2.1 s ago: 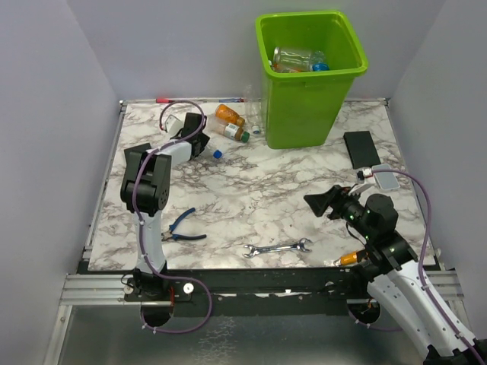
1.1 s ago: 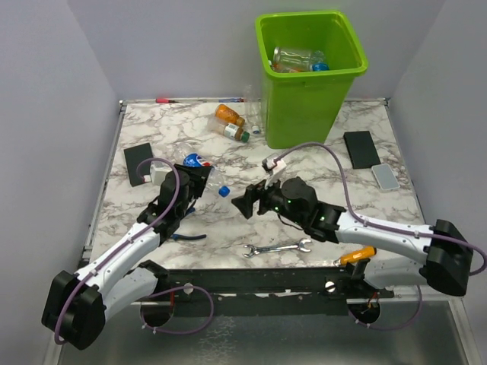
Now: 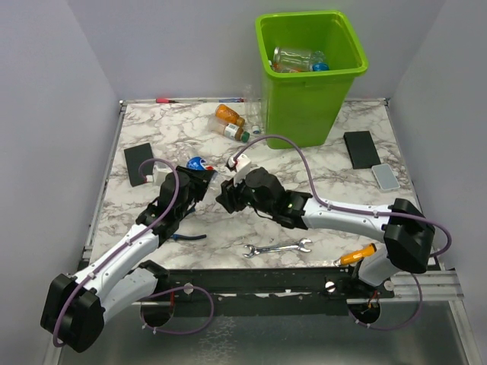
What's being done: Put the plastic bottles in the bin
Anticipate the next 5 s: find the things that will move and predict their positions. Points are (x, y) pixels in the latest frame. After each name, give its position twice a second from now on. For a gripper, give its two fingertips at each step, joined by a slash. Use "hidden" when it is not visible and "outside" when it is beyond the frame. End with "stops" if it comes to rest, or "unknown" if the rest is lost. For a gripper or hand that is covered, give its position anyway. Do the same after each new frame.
Pepsi bottle with blue cap: (201, 167) (228, 170) (257, 197) (264, 207) (263, 211) (264, 198) (267, 192) (267, 192) (277, 177) (314, 120) (319, 30)
robot's left gripper: (211, 179)/(213, 171) (204, 171)/(221, 156) (238, 169)/(254, 196) (254, 195)/(255, 226) (252, 202)/(253, 215) (264, 196)/(268, 209) (280, 201)/(282, 210) (280, 203)/(282, 212) (280, 204)/(282, 213) (255, 178)/(269, 199) (235, 167)/(257, 182)
robot's right gripper: (218, 196)/(227, 189) (239, 197)/(246, 191) (278, 217)/(284, 211) (280, 223)/(285, 216) (280, 222)/(284, 215) (286, 194)/(303, 177) (270, 161)/(288, 149) (260, 157)/(272, 149) (259, 160)/(263, 157) (308, 99)/(317, 95) outside

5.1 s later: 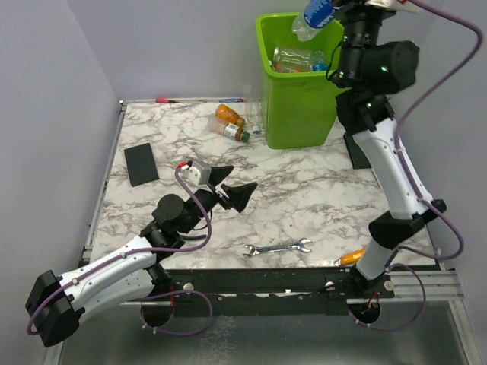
Pepsi bottle with blue cap: (320, 11) (320, 25) (325, 38) (329, 51) (333, 60) (333, 63) (333, 63) (332, 62) (330, 54) (328, 43) (323, 55)
robot's right gripper: outside outside (343, 14)/(351, 17) (327, 20)/(353, 31) outside/(396, 5) (372, 35)/(392, 52) (357, 50)/(371, 62) (357, 56)/(362, 61) (357, 50)/(363, 54) (358, 24)/(365, 26) (351, 18)/(372, 23)

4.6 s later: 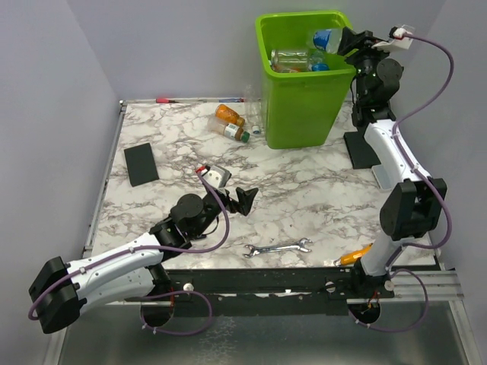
Pepsi bottle with blue cap: (328, 40) (322, 60) stops
coffee bottle with green cap: (229, 130) (229, 130) (229, 130) (229, 130) (229, 130) (229, 130) (229, 130) (227, 135) (226, 154) (234, 168) (251, 170)
robot's left gripper: (232, 174)/(257, 188) (232, 173)/(257, 186) (200, 155)/(228, 153) (208, 148)/(227, 133) (216, 145)/(230, 127) (219, 142)/(231, 125) (222, 136)/(230, 125) (219, 140)/(225, 131) (217, 157)/(223, 148) (220, 168)/(222, 163) (213, 166)/(215, 163)
robot's right gripper: (345, 28)/(361, 32) (362, 19)/(383, 23) (331, 138)/(343, 139) (309, 189)/(318, 195) (307, 188)/(316, 193) (307, 189)/(316, 194) (307, 189)/(317, 194) (308, 186)/(318, 190) (295, 192)/(305, 194) (253, 190)/(267, 188) (248, 179)/(264, 177)

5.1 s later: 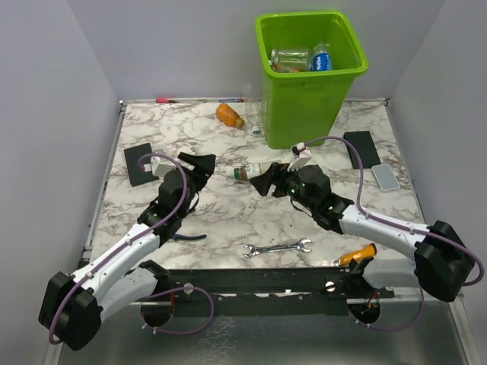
coffee bottle with green cap: (256, 170) (272, 163) (279, 156) (271, 160) (262, 163) (254, 172) (247, 181) (240, 196) (230, 212) (220, 222) (219, 226)
robot's left gripper: (204, 168)/(213, 155) (207, 172)/(226, 159) (225, 186)/(243, 174) (228, 189)/(245, 177) (228, 189)/(246, 178) (214, 182)/(233, 170) (206, 178)/(227, 166) (209, 177)/(230, 167) (199, 194)/(219, 179) (202, 219)/(222, 202) (207, 221)/(220, 210)
robot's right gripper: (251, 179)/(267, 177) (274, 175)/(292, 177) (303, 154)/(318, 163) (289, 146)/(303, 152) (272, 173)/(283, 178) (263, 164)/(280, 167) (251, 160)/(269, 164) (253, 177)/(270, 181) (247, 188)/(263, 191) (238, 202)/(252, 201) (245, 213)/(258, 210)

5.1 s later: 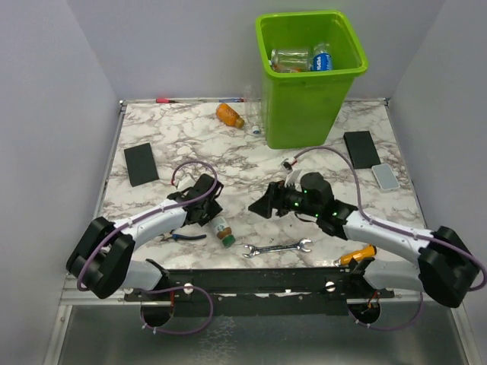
coffee bottle with green cap: (219, 226) (231, 183) (244, 156) (272, 116) (329, 35) (342, 18) (313, 56) stops
robot's left gripper: (211, 217)/(219, 210) (221, 157)/(228, 151) (243, 141)/(247, 137) (244, 142)/(248, 139) (188, 127)/(210, 121) (164, 155)/(191, 146) (170, 157)/(196, 147) (194, 128)/(215, 114) (213, 126)/(230, 112) (218, 123)/(233, 108) (218, 126)/(227, 117)
robot's right gripper: (249, 207)/(261, 203) (253, 202)/(263, 191) (243, 190)/(256, 179) (248, 180)/(254, 176) (302, 70)/(314, 70) (325, 44)/(335, 49) (312, 33)/(334, 43) (300, 122)/(315, 118) (291, 173)/(304, 171) (292, 180)/(305, 178) (291, 180)/(304, 178)

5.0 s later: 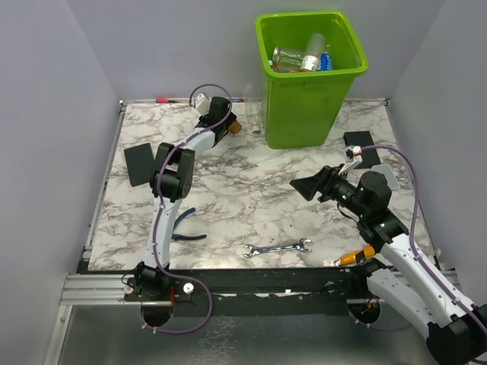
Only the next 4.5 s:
orange juice bottle: (228, 119) (218, 119) (223, 139) (226, 142) (246, 121) (318, 21) (330, 16) (295, 56) (288, 68) (287, 68)
robot's left gripper: (220, 124)/(228, 115) (214, 123)/(221, 113) (219, 141)/(227, 134) (220, 151)/(229, 145) (201, 150)/(220, 140) (187, 154)/(209, 144) (181, 162)/(204, 152) (181, 167)/(205, 157) (212, 145)/(235, 137) (234, 139)/(253, 135)
robot's right gripper: (292, 181)/(304, 179) (250, 182)/(266, 176) (225, 176)/(242, 167) (223, 166)/(232, 163) (237, 148)/(246, 144) (311, 34)/(327, 34) (319, 23)/(332, 26) (292, 27)/(321, 33) (308, 106)/(329, 106) (298, 160)/(314, 162)

